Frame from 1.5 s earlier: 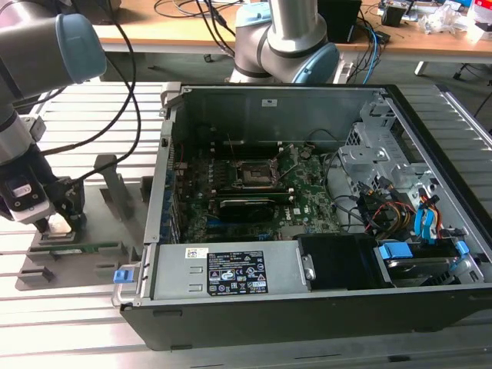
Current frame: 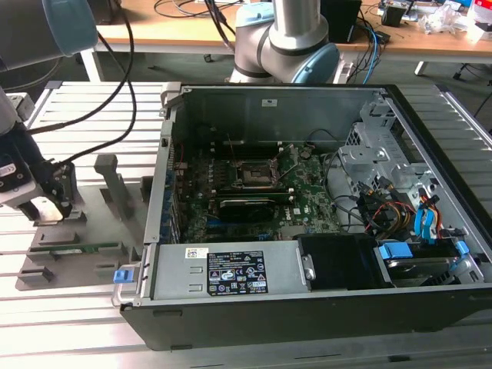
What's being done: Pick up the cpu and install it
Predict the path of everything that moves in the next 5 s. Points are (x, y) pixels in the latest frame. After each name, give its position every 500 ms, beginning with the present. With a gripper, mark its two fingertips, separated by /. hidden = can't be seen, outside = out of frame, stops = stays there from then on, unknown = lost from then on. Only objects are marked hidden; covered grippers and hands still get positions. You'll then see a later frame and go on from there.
silver square CPU: (48, 212) (43, 206) (38, 200) (32, 193) (26, 183) (19, 174) hidden hidden hidden hidden hidden
gripper: (77, 220)/(50, 223) (73, 214)/(45, 217) (69, 209)/(41, 212) (64, 202)/(35, 206) (60, 197)/(30, 200) (55, 189)/(24, 193) (49, 181)/(17, 184) (42, 170)/(8, 173) (33, 158)/outside (24, 145)/outside (15, 132)/outside

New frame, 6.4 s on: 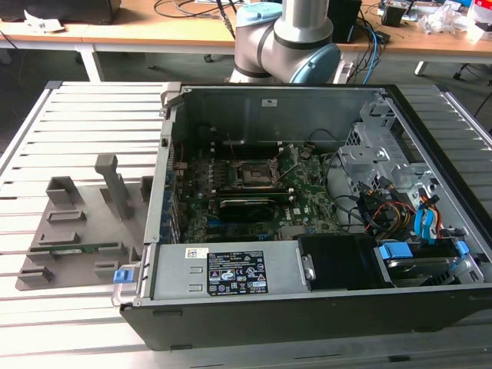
silver square CPU: hidden hidden (12, 86) (39, 86) (61, 86) (92, 86) (116, 86) (128, 86) (139, 84) (155, 83) (172, 83)
gripper: (9, 116)/outside (38, 115)/outside (55, 114)/(16, 117) (83, 113)/(45, 116) (104, 112)/(66, 116) (127, 112)/(89, 115) (144, 111)/(107, 114) (155, 111)/(119, 113) (166, 107)/(131, 110) (180, 106)/(146, 108) (194, 105)/(160, 107)

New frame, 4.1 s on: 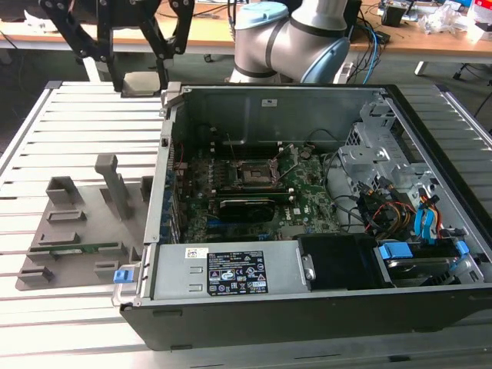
silver square CPU: (141, 84) (158, 83) (176, 83) (192, 84) (205, 88) (219, 93) (230, 97) (239, 100) (248, 103) (254, 105) (261, 108)
gripper: (168, 107)/(133, 110) (182, 106)/(148, 108) (197, 105)/(163, 107) (212, 104)/(179, 107) (224, 108)/(192, 110) (235, 112)/(204, 114) (244, 115)/(213, 117) (255, 117)/(224, 119) (262, 119)/(232, 121) (264, 123)/(235, 125) (272, 121)/(243, 123)

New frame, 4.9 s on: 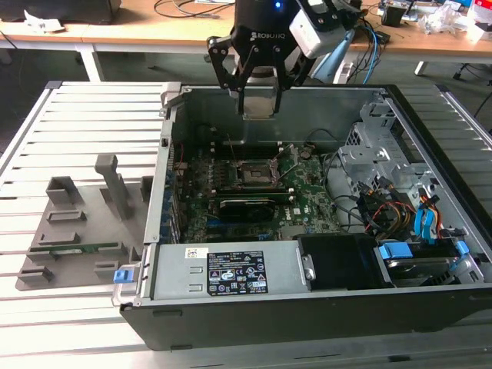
silver square CPU: (258, 108) (271, 107) (283, 107) (295, 108) (291, 112) (287, 116) (283, 119) (278, 125) (277, 131) stops
gripper: (270, 122)/(241, 123) (280, 120)/(253, 122) (293, 119)/(266, 121) (303, 119)/(277, 121) (303, 121)/(277, 122) (299, 126)/(273, 127) (291, 130)/(265, 132) (288, 134)/(263, 135) (286, 141)/(261, 143) stops

